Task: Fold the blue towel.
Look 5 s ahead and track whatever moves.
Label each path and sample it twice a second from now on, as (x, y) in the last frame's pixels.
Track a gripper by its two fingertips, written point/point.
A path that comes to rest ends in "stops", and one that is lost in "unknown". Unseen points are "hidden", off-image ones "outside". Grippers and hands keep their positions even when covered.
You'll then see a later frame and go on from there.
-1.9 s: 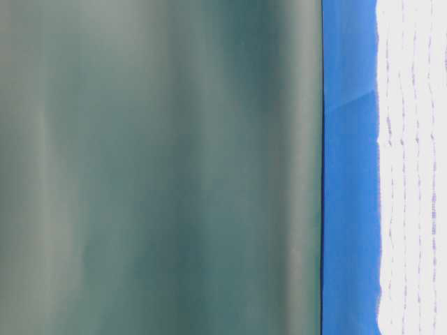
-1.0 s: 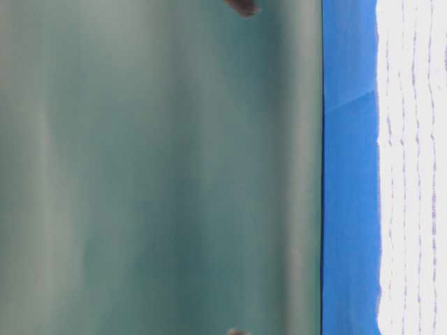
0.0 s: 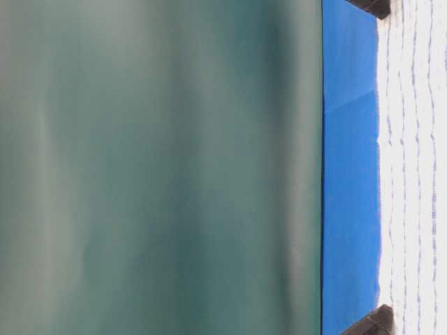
blue-striped white towel: (413, 166) (410, 166) (407, 166) (392, 168) (389, 172) (408, 181) (433, 179) (444, 167) stops
left gripper: (385, 305)/(392, 309) (370, 305)/(378, 309) (356, 304)/(364, 309) (340, 317)/(349, 321) outside outside outside outside outside (367, 322)/(376, 329) (405, 326)/(411, 331)
right gripper: (382, 18)/(389, 13) (365, 21)/(372, 16) (347, 24)/(355, 18) outside outside outside outside outside outside outside outside

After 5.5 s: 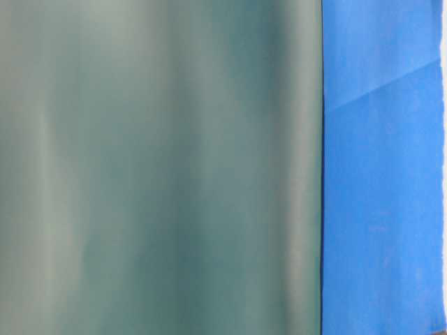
blue-striped white towel: (444, 167) (427, 163) (409, 159) (379, 125) (360, 68) (364, 59) (377, 92) (389, 126) (400, 142) (407, 150) (407, 150)
left gripper: (444, 331)/(446, 334) (403, 312)/(409, 318) (363, 294)/(371, 302) (332, 143)/(341, 149) (303, 33)/(313, 35) (316, 28)/(326, 29) (357, 74)/(367, 77) (398, 120)/(407, 125) (422, 148)/(430, 163) (412, 193)/(422, 235) (296, 262)/(322, 276)
right gripper: outside outside (330, 11)/(339, 6) (269, 66)/(275, 61) (243, 77)/(248, 73) (254, 91)/(259, 86) (275, 125)/(280, 121) (296, 160)/(301, 155) (317, 178)/(323, 173) (313, 173)/(321, 167) (271, 111)/(278, 106)

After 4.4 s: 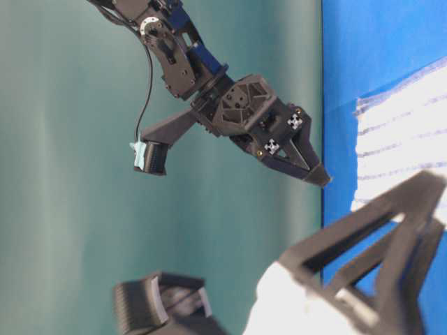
blue-striped white towel: (407, 150) (407, 150) (407, 150) (407, 150) (407, 150) (407, 150) (401, 151) (391, 150) (378, 147) (354, 145) (363, 142)
left gripper: (440, 174)/(444, 223) (303, 266)/(332, 280) (273, 242)/(283, 257) (303, 226)/(311, 238) (334, 211)/(339, 218) (364, 195)/(368, 199) (345, 190)/(348, 194) (323, 191)/(327, 194) (298, 194)/(302, 198) (255, 198)/(260, 202) (289, 200)/(297, 206)
right gripper: (323, 186)/(331, 180) (273, 121)/(280, 116) (263, 74)/(272, 68) (297, 89)/(304, 82) (330, 104)/(337, 98) (364, 120)/(369, 113) (352, 121)/(357, 115) (330, 118)/(336, 112) (301, 114)/(308, 108) (273, 91)/(281, 85) (294, 71)/(303, 65)

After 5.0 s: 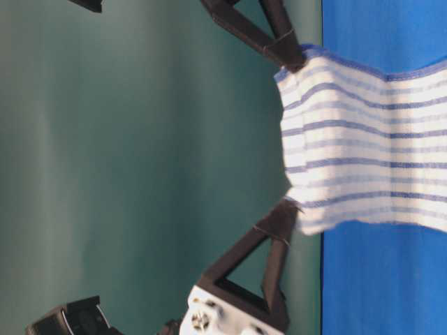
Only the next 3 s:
blue-striped white towel: (363, 142) (405, 143) (428, 144) stops
left gripper: (289, 200)/(298, 206) (369, 214)/(379, 221) (415, 223)/(426, 231) (389, 230)/(408, 245) (348, 239)/(377, 262) outside outside
right gripper: (294, 71)/(304, 64) (374, 66)/(386, 56) (422, 62)/(435, 50) (390, 67)/(410, 49) (335, 75)/(364, 51) outside outside

